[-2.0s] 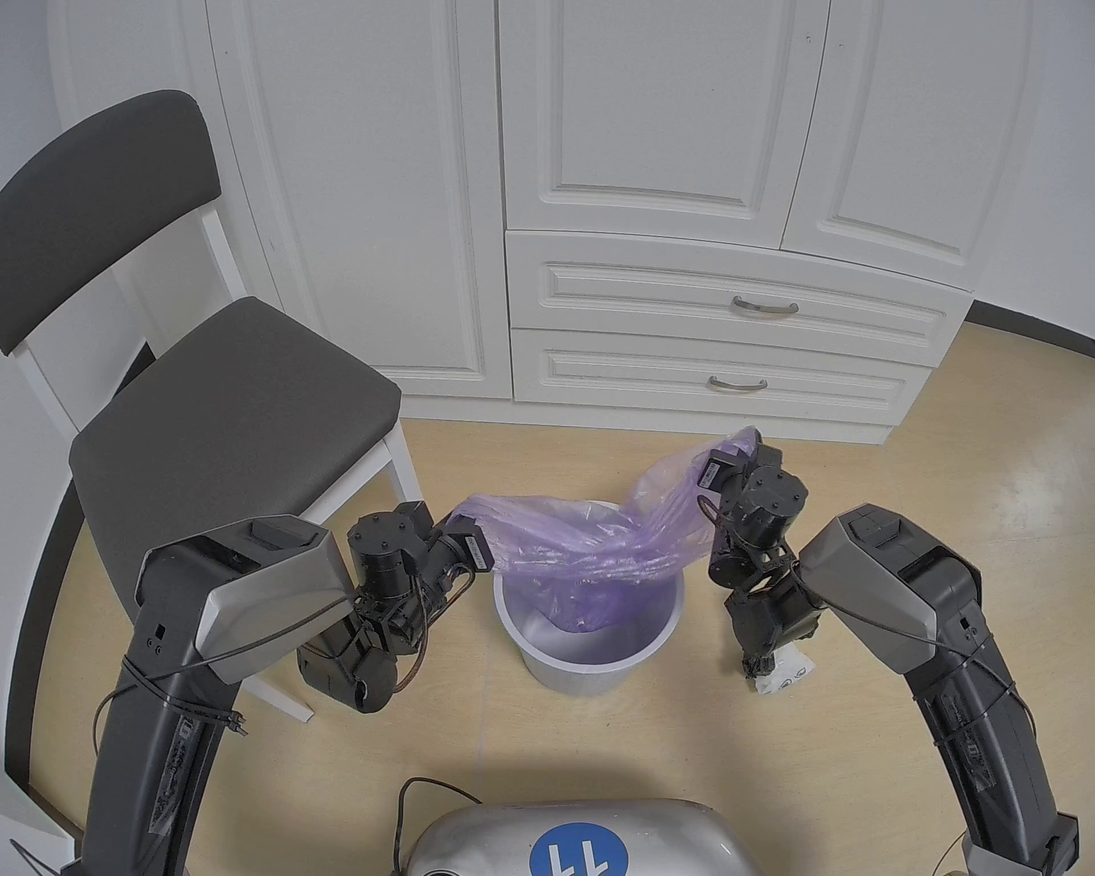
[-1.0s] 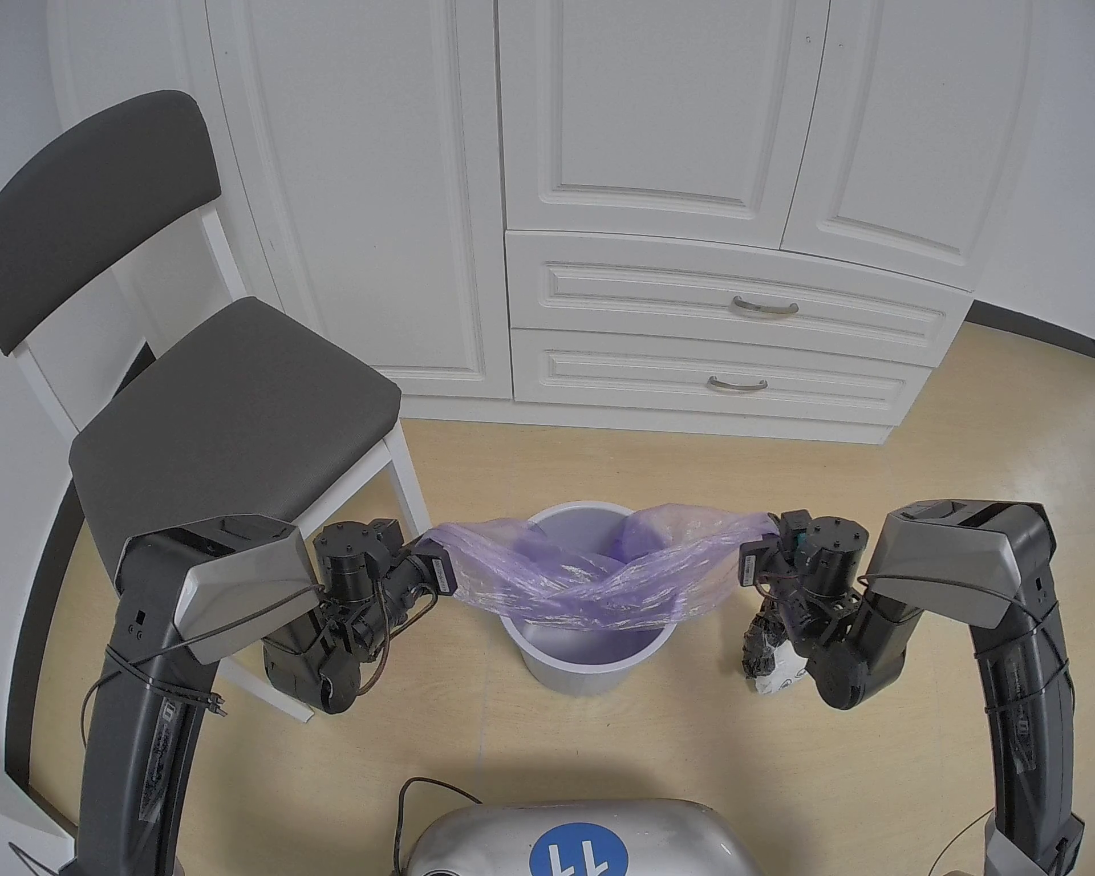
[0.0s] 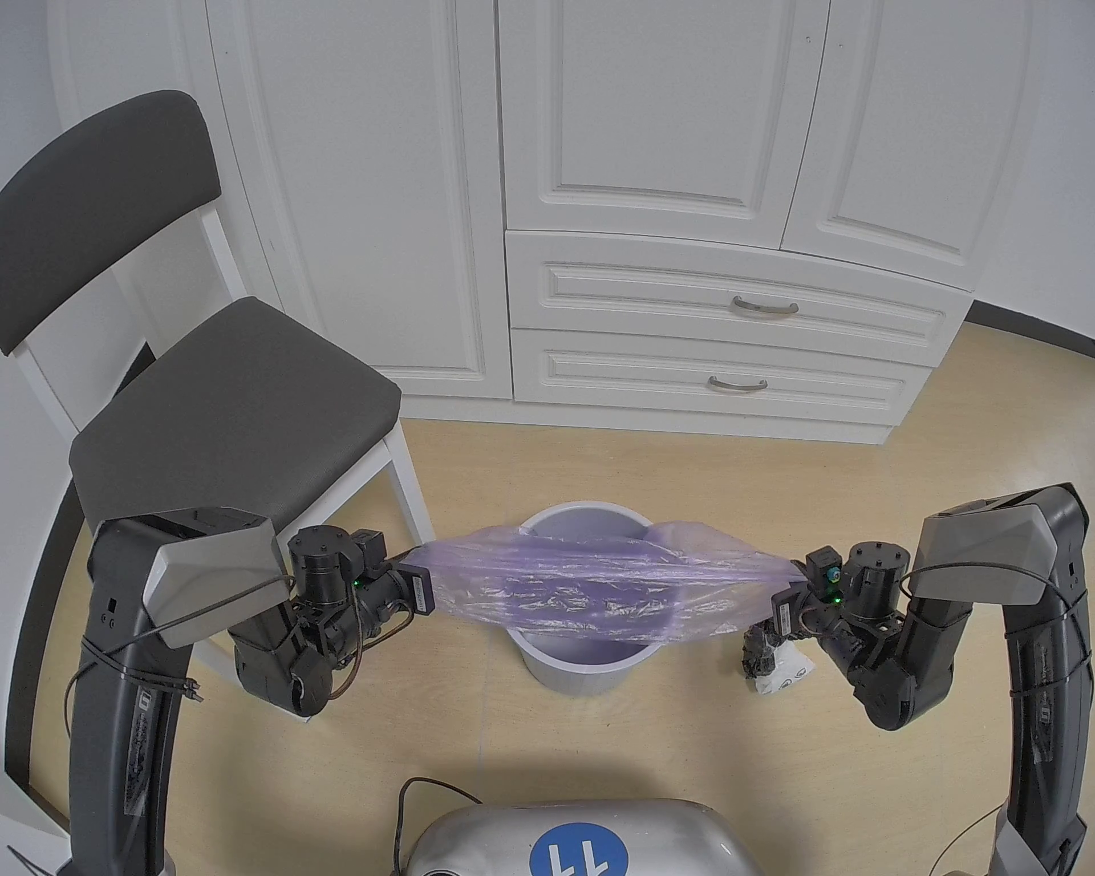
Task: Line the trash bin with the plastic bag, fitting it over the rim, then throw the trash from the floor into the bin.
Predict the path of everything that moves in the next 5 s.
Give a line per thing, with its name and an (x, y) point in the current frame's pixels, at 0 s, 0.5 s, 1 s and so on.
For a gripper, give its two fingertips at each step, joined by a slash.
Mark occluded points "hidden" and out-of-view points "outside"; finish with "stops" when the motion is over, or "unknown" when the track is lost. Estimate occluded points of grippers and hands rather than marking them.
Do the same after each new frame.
purple plastic bag: (600, 583) (603, 626) (602, 645) (600, 631) (600, 616) (601, 606) (599, 603) (599, 610) stops
robot's left gripper: (420, 548)/(424, 549) (420, 587)/(424, 589) (425, 614)/(428, 616) (423, 593)/(427, 594) (434, 590)/(438, 591) (445, 573)/(448, 573) (447, 564)/(451, 564) (446, 565)/(450, 565) (443, 561)/(447, 561) (439, 557)/(443, 558) (401, 564)/(471, 579)
robot's right gripper: (791, 566)/(794, 565) (792, 633)/(795, 630) (778, 668)/(780, 665) (778, 629)/(781, 627) (767, 609)/(770, 607) (767, 573)/(770, 572) (757, 575)/(760, 574) (734, 606)/(797, 578) (783, 567)/(832, 546) (779, 490)/(852, 479) (742, 563)/(827, 515)

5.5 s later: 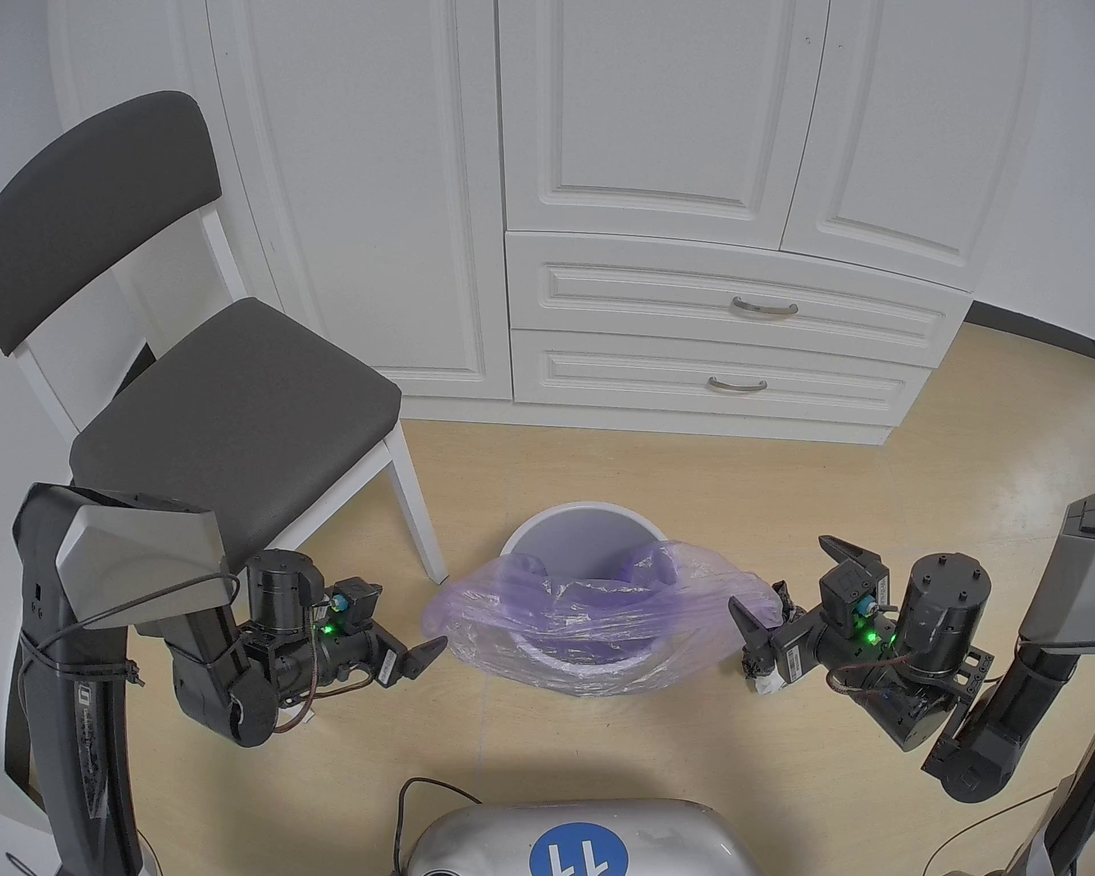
robot's left gripper: (378, 589)/(441, 637) (395, 569)/(459, 630) (422, 599)/(478, 665) (408, 563)/(479, 598) (468, 555)/(472, 556) (487, 500)/(491, 500) (460, 534)/(529, 541) (421, 558)/(498, 600) (405, 545)/(481, 597) (375, 518)/(454, 574) (351, 490)/(433, 544)
robot's right gripper: (736, 600)/(821, 543) (714, 643)/(797, 578) (716, 645)/(799, 579) (716, 644)/(798, 579) (712, 646)/(793, 582) (680, 646)/(763, 588) (646, 660)/(731, 605) (607, 674)/(694, 625) (550, 668)/(637, 625) (503, 633)/(583, 587) (516, 612)/(592, 572)

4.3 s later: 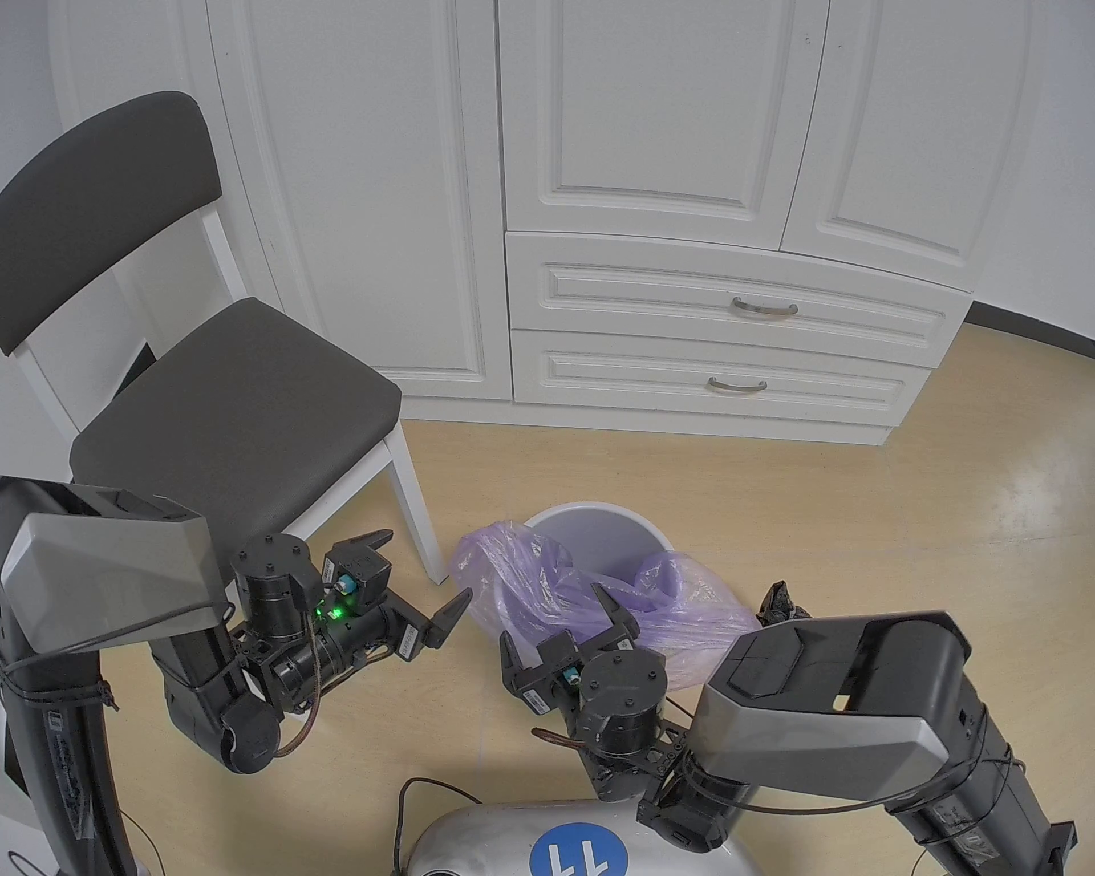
purple plastic bag: (602, 606) (602, 606) (601, 606) (600, 603) (600, 586) (601, 570) (596, 574) (590, 576) stops
robot's left gripper: (388, 534)/(465, 590) (359, 500)/(440, 555) (346, 484)/(429, 538) (342, 479)/(425, 533) (346, 482)/(428, 538) (360, 501)/(440, 560) (381, 516)/(459, 575) (423, 533)/(501, 598) (436, 546)/(514, 612) (453, 566)/(528, 634) (452, 570)/(527, 637)
robot's right gripper: (510, 634)/(595, 588) (505, 612)/(584, 571) (538, 606)/(610, 570) (597, 558)/(601, 556) (623, 472)/(627, 470) (633, 419)/(637, 418) (620, 428)/(624, 428) (552, 434)/(614, 427) (557, 488)/(639, 463) (624, 582)/(702, 529) (656, 602)/(728, 543)

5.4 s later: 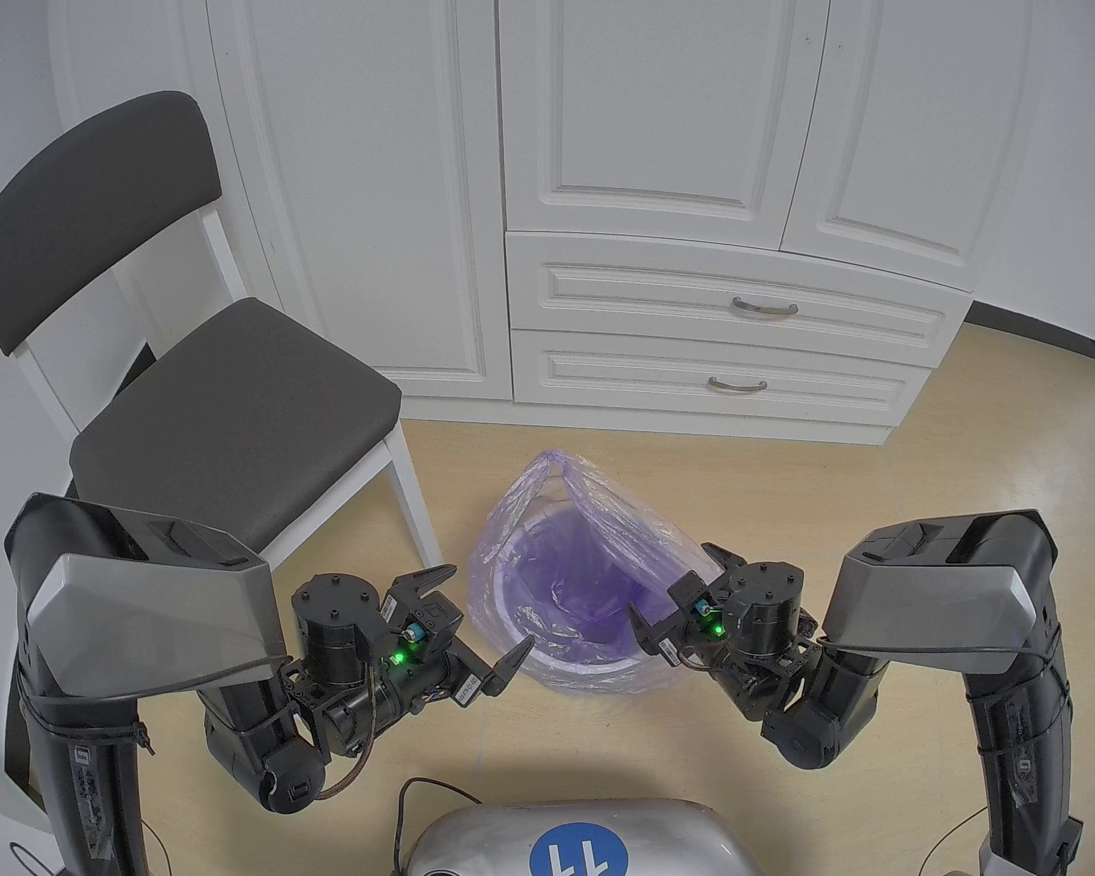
robot's left gripper: (452, 570)/(527, 636) (451, 571)/(526, 637) (451, 571)/(525, 637) (450, 571)/(525, 637) (449, 569)/(524, 635) (448, 569)/(523, 634) (446, 566)/(521, 631) (436, 527)/(521, 567) (455, 476)/(538, 499) (448, 490)/(528, 513) (420, 478)/(495, 494)
robot's right gripper: (636, 602)/(706, 547) (674, 514)/(748, 476) (671, 553)/(745, 507) (645, 604)/(713, 552) (671, 526)/(743, 491) (686, 468)/(759, 447) (692, 461)/(764, 445) (689, 493)/(765, 466) (681, 498)/(759, 468) (668, 517)/(745, 485) (685, 504)/(757, 478)

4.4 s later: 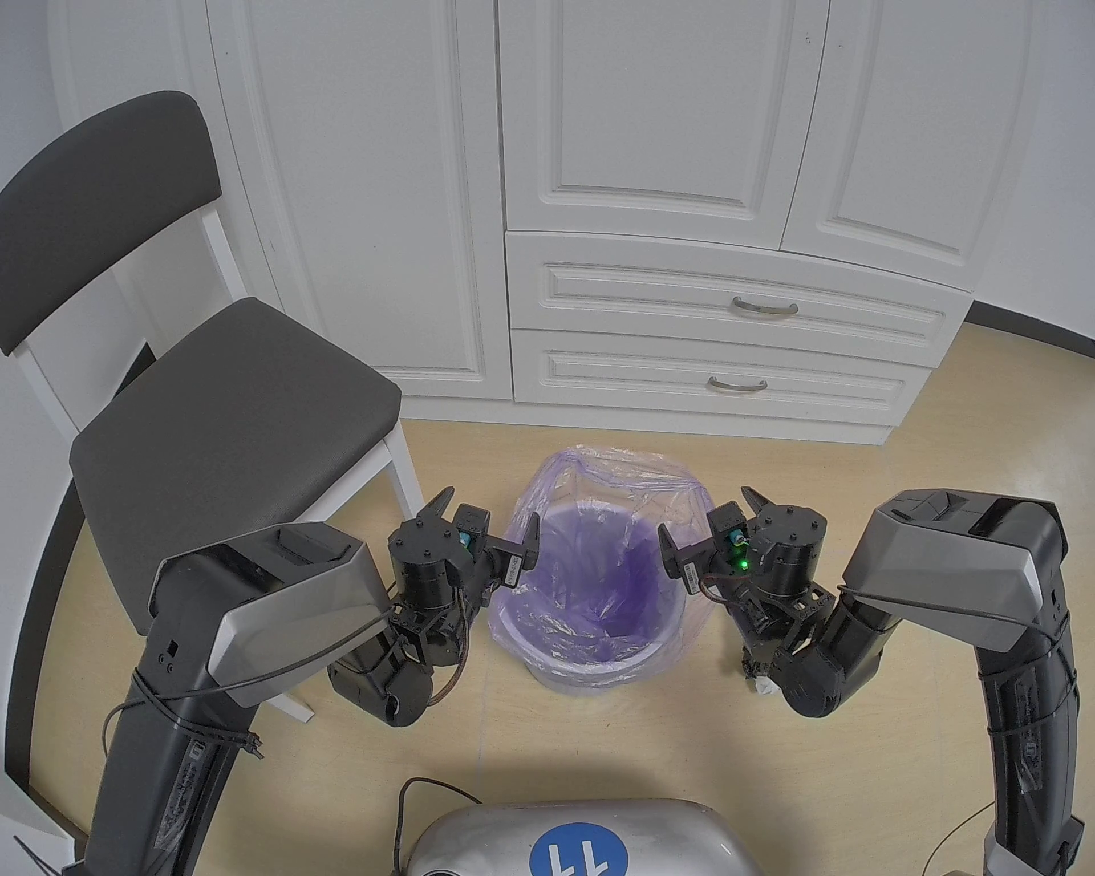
purple plastic bag: (604, 568) (603, 569) (603, 569) (602, 579) (602, 591) (602, 590) (603, 589) (604, 590) (600, 597) (599, 609) (602, 607)
robot's left gripper: (451, 491)/(531, 515) (423, 480)/(498, 496) (419, 470)/(493, 482) (416, 477)/(487, 487) (408, 499)/(477, 510) (407, 493)/(477, 505) (414, 487)/(483, 511) (429, 498)/(492, 531) (426, 498)/(486, 534) (429, 523)/(486, 561) (424, 520)/(480, 557)
robot's right gripper: (667, 526)/(744, 491) (682, 506)/(755, 479) (688, 492)/(758, 473) (692, 501)/(758, 485) (698, 514)/(763, 499) (700, 513)/(765, 498) (707, 518)/(773, 501) (709, 518)/(775, 501) (709, 530)/(774, 512) (707, 553)/(770, 533) (711, 555)/(774, 536)

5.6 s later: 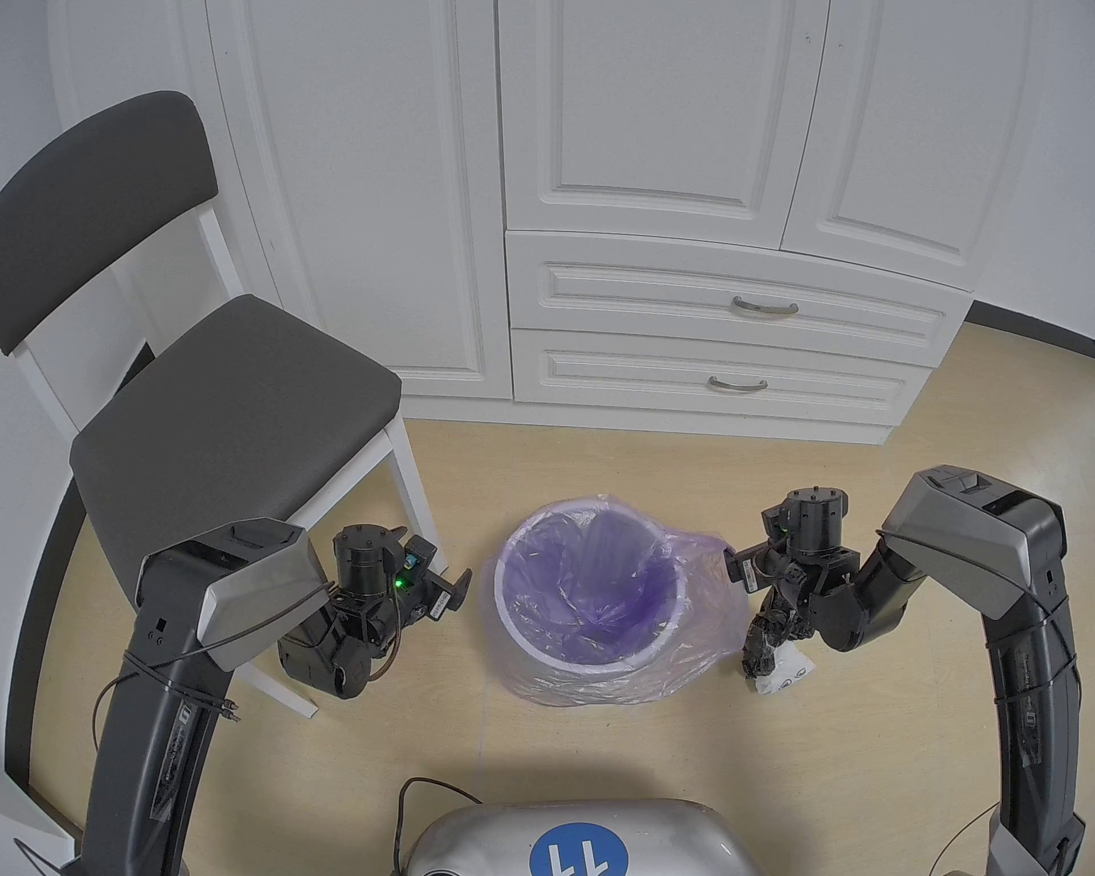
purple plastic bag: (609, 604) (609, 605) (607, 606) (607, 606) (602, 604) (594, 605) (589, 605) (584, 603) (569, 603) (558, 602) (568, 599)
white round trash bin: (589, 597) (589, 597) (589, 597) (589, 597) (589, 597) (589, 597) (589, 597) (589, 597) (573, 598) (558, 597) (570, 592)
robot's left gripper: (404, 530)/(465, 569) (402, 527)/(466, 567) (406, 537)/(470, 579) (413, 552)/(479, 598) (412, 550)/(479, 596) (413, 548)/(480, 594) (413, 547)/(480, 593) (403, 534)/(472, 579) (389, 517)/(459, 561) stops
robot's right gripper: (731, 550)/(796, 524) (731, 557)/(794, 527) (707, 551)/(770, 534) (738, 554)/(799, 530) (725, 582)/(782, 563) (699, 583)/(753, 566) (688, 587)/(742, 577) (678, 572)/(732, 568) (637, 552)/(692, 559) (622, 528)/(675, 541) (654, 524)/(709, 527)

